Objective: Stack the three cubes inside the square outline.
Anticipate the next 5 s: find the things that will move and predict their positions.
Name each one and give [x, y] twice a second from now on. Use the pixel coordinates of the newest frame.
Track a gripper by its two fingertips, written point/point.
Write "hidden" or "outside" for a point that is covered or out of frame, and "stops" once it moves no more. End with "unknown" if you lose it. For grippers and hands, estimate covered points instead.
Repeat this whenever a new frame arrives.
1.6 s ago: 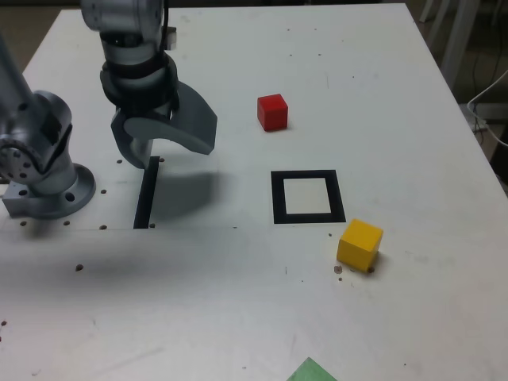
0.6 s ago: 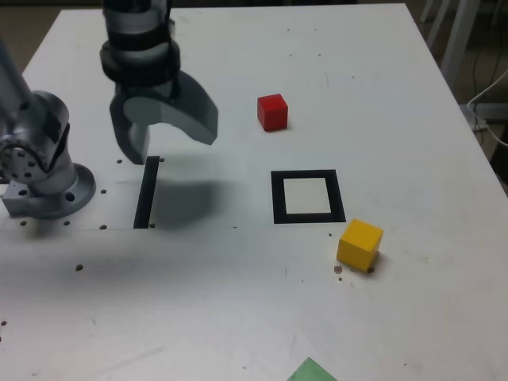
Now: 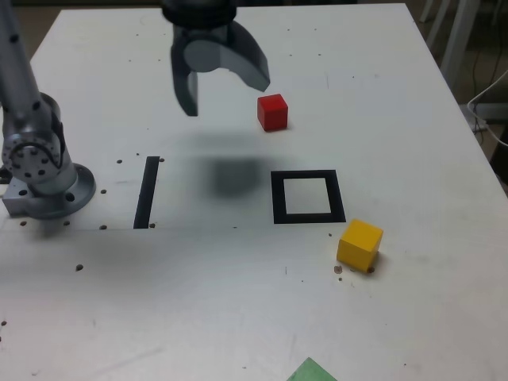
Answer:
red cube: [272, 113] [272, 113] [272, 113] [272, 113] [272, 113] [271, 111] [269, 110] [264, 110] [262, 121] [273, 143] [288, 161]
gripper: [266, 107]/[198, 106] [291, 102]/[229, 99] [298, 113]/[242, 108] [291, 118]/[245, 114] [291, 119]/[253, 117] [290, 126]/[256, 124] [285, 124]/[264, 124] [278, 116]/[256, 115] [275, 140]/[250, 138] [295, 160]/[269, 158] [309, 180]/[283, 177]

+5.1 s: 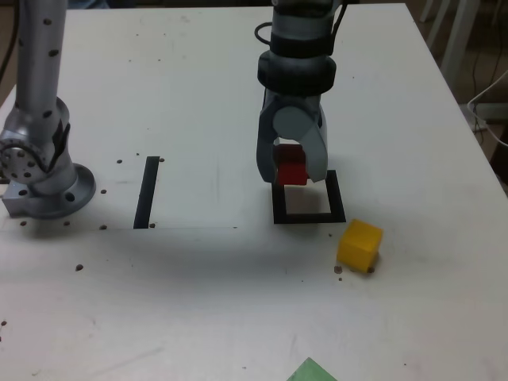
red cube: [291, 164] [295, 175] [299, 180] [303, 182] [307, 183] stops
gripper: [309, 181]/[283, 178] [310, 192]/[285, 188] [318, 197]/[292, 193] [338, 201]/[294, 195] [359, 202]/[289, 190] [355, 183]/[281, 169] [377, 214]/[297, 189] [395, 244]/[317, 213] [385, 270]/[323, 240] [376, 265]/[335, 246] [366, 251]/[345, 241]

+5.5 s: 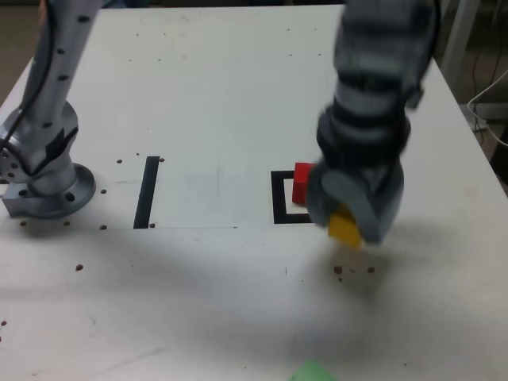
yellow cube: [348, 222] [320, 151] [302, 146] [305, 160] stops
gripper: [364, 234]/[343, 224] [330, 155]/[309, 148] [311, 152]/[290, 147] [320, 169]/[300, 166] [358, 175]/[294, 163] [362, 173]/[290, 159] [360, 173]/[288, 159] [336, 170]/[260, 152] [332, 226]/[246, 200] [328, 315]/[237, 273] outside/[246, 366]

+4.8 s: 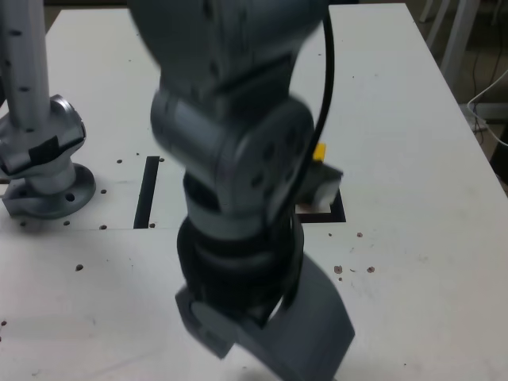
green cube: hidden hidden hidden hidden hidden [287, 251] [294, 182] [305, 139] [307, 135] [306, 139] [306, 141]
gripper: outside/[241, 332] outside outside outside outside [299, 293]/[277, 280] [305, 185]/[284, 177] [322, 141]/[302, 135] [316, 149]/[296, 142] [344, 158]/[295, 143] [361, 162]/[289, 138]

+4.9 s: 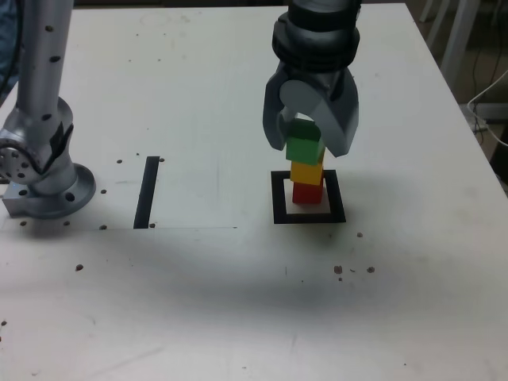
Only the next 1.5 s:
gripper: [361, 162]/[289, 138] [339, 144]/[265, 121] [261, 124]/[189, 111] [189, 158]/[119, 141]

